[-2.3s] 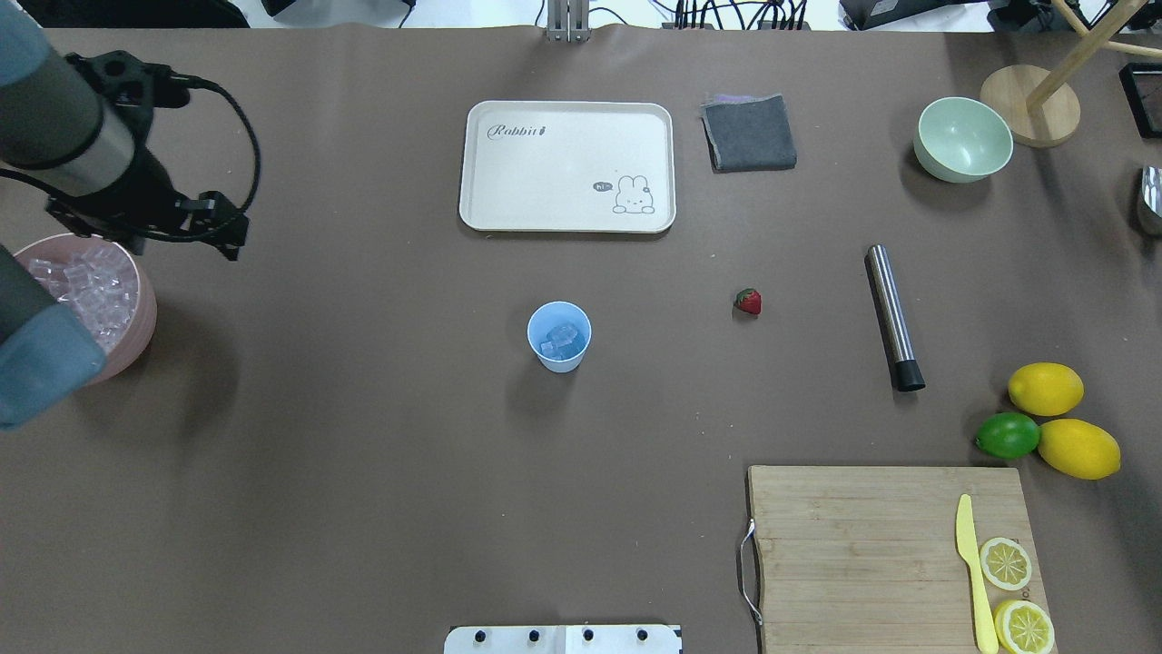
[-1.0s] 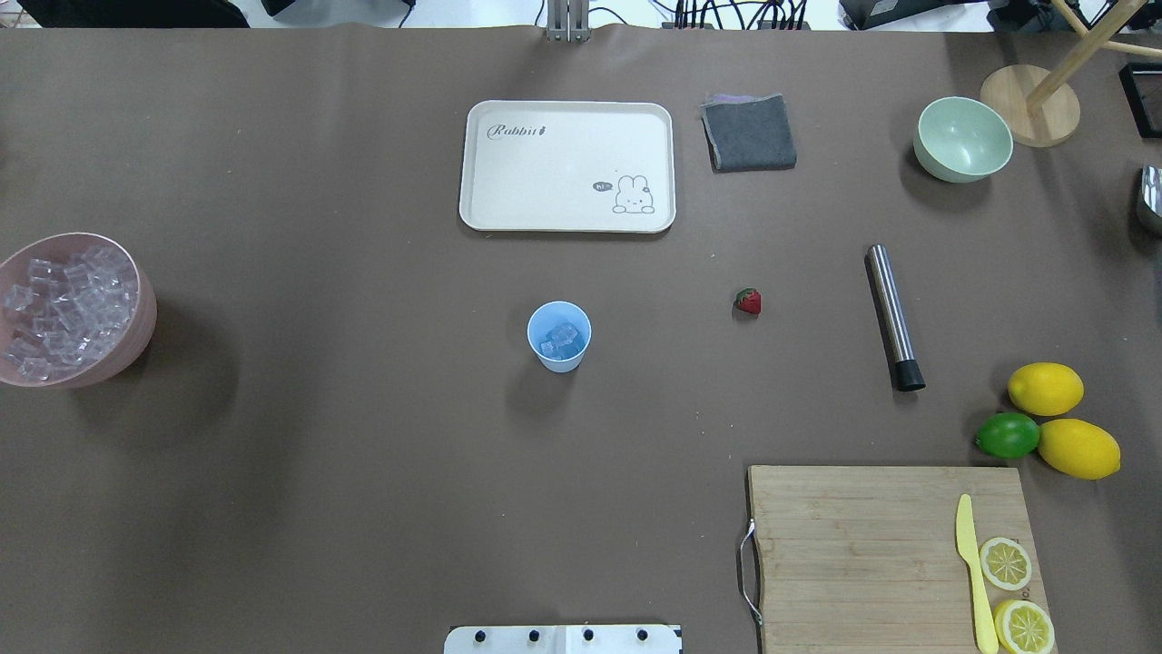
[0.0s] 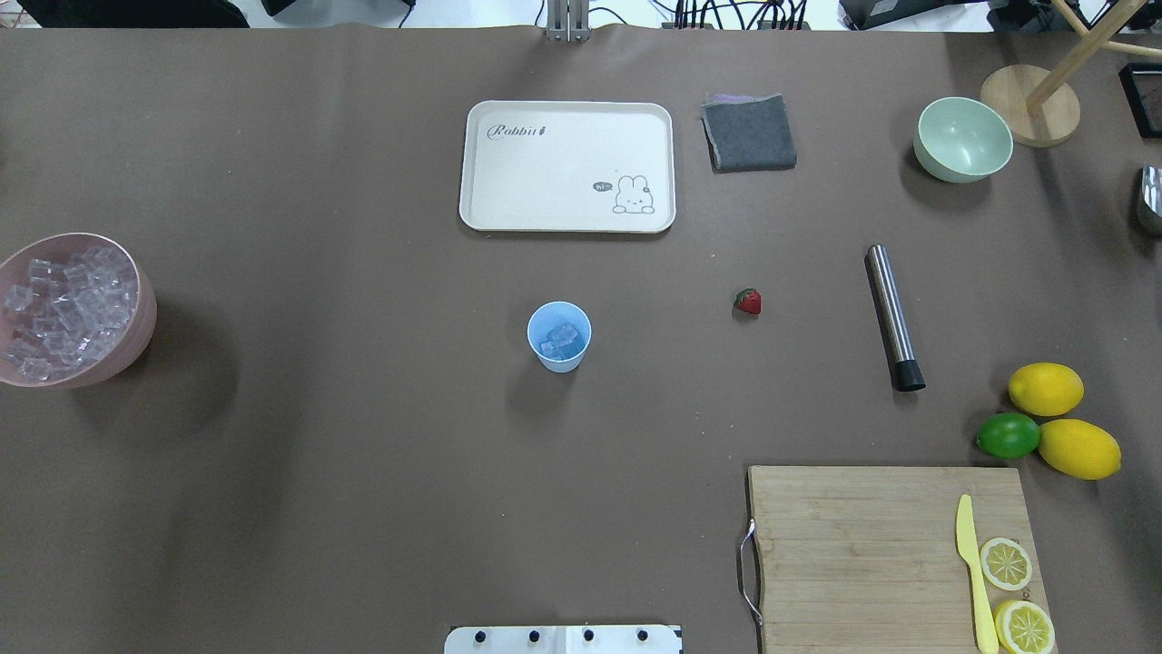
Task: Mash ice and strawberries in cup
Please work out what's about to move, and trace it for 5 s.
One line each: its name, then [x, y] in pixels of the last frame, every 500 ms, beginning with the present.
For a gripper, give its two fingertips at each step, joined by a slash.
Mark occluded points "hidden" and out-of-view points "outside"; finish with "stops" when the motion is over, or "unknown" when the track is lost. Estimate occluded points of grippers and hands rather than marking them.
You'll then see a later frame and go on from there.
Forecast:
red strawberry: [748, 303] [748, 303] [748, 303] [748, 303] [748, 303] [747, 303] [728, 287] [684, 262] [596, 262] [555, 286] [548, 313]
robot's right gripper: outside [1066, 233]/[1132, 220] [869, 264]/[934, 247] [764, 294]/[827, 276] [728, 306]/[789, 296] [723, 316]/[776, 310] [727, 310]/[745, 308] [675, 275]/[694, 273] [583, 272]/[602, 268] [537, 311]/[556, 305] [527, 316]/[562, 306]

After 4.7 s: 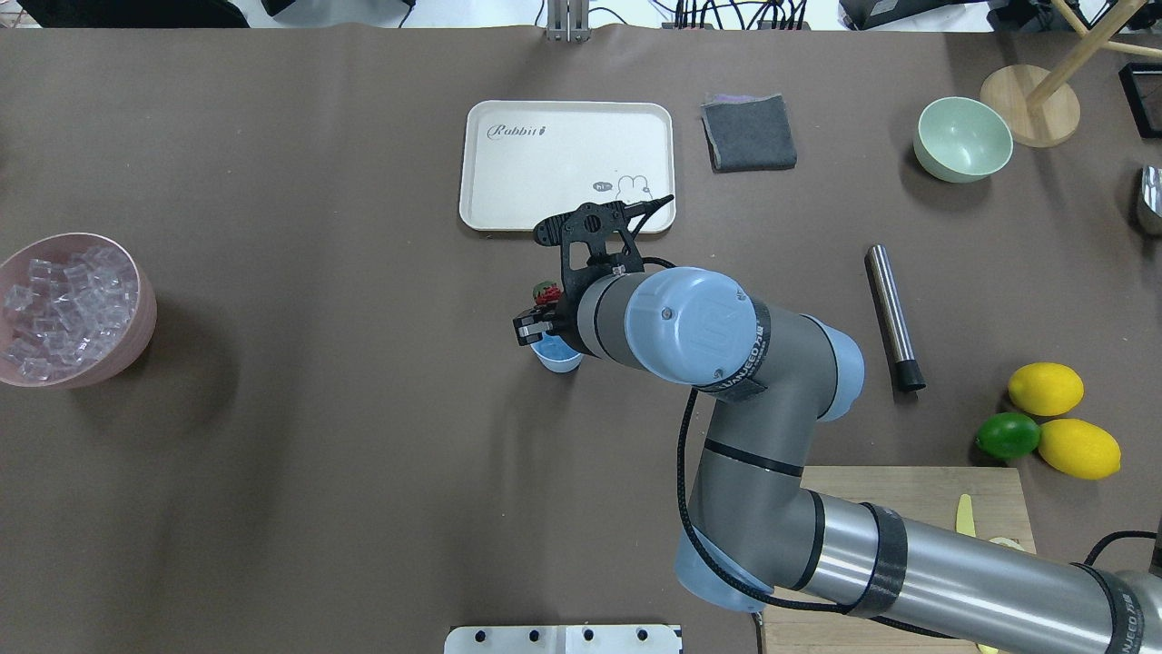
red strawberry: [546, 296] [549, 328] [543, 345] stops
robot's right gripper: [534, 315]/[554, 309] [518, 321]/[574, 304] [533, 328]/[604, 308] [648, 298]/[721, 286] [810, 275]/[881, 260] [872, 285]/[944, 274] [877, 269]/[946, 261] [867, 275]/[932, 272] [857, 289]/[911, 287] [857, 295]/[891, 294] [860, 299]/[894, 297]

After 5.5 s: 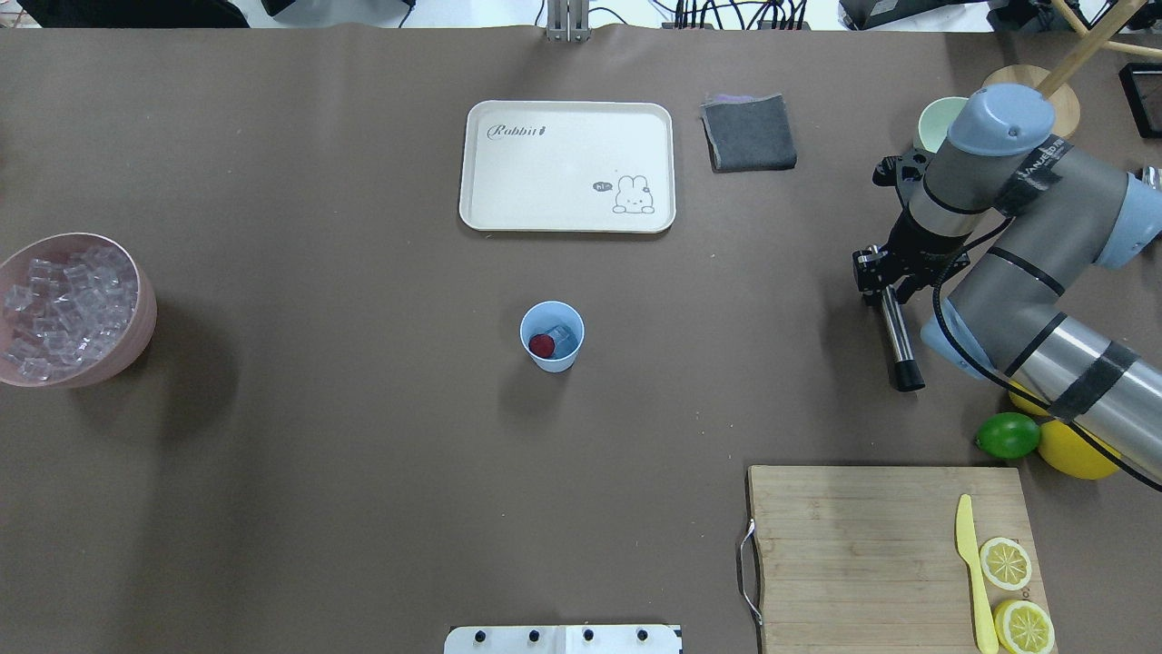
steel muddler with black tip: [893, 318] [878, 310] [850, 290] [797, 262] [723, 239] [656, 239] [589, 244] [532, 251] [531, 275] [539, 284] [540, 283]
robot's right gripper: [863, 303]/[895, 301] [859, 299]/[877, 298] [828, 278]/[847, 275] [768, 248]/[786, 240] [697, 226]/[714, 214] [613, 235]/[627, 217] [528, 223]/[541, 203] [505, 244]/[516, 225] [505, 269]/[517, 250] [515, 275]/[526, 257] [518, 277]/[529, 260]

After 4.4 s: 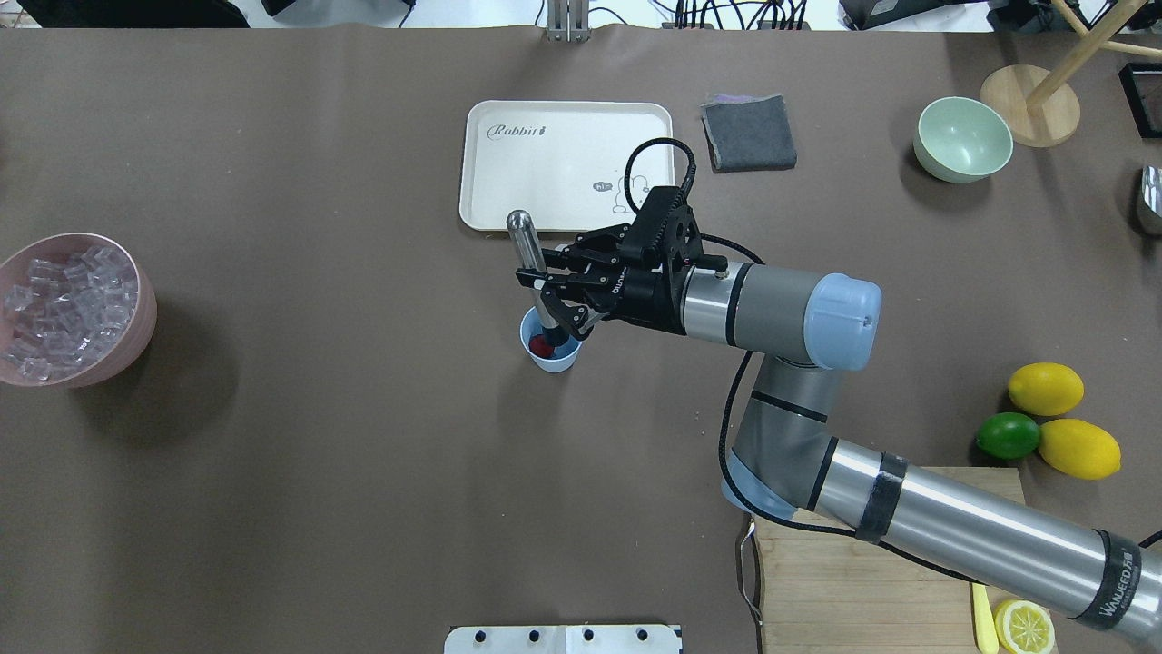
steel muddler with black tip: [537, 283] [542, 285] [523, 269] [525, 271] [531, 277] [549, 254] [573, 212] [682, 224] [804, 252] [902, 279] [908, 290]
robot's right gripper: [513, 274]/[525, 256] [520, 278]/[531, 261] [497, 264]/[509, 245] [510, 264]/[523, 247] [522, 281]/[534, 265] [500, 247]/[514, 231] [547, 199]/[564, 187] [642, 195]/[661, 188] [798, 222]/[818, 219] [875, 262]/[897, 260] [885, 276]/[905, 274]

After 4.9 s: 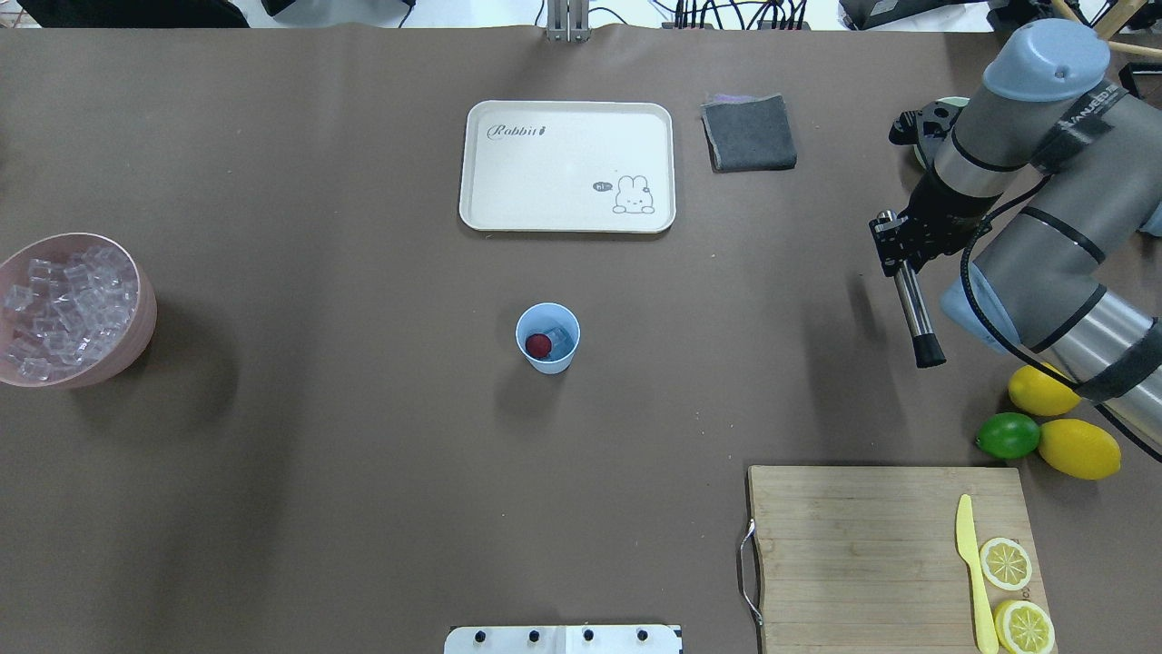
steel muddler with black tip: [908, 289] [911, 295] [898, 307] [886, 320] [882, 324] stops
robot's right gripper: [884, 275]/[904, 273] [889, 281]/[908, 280] [878, 290]/[897, 289] [865, 305]/[883, 303] [860, 310]/[879, 308] [853, 311]/[886, 309] [840, 297]/[903, 293] [882, 248]/[947, 245] [1027, 226]/[1095, 214] outside outside

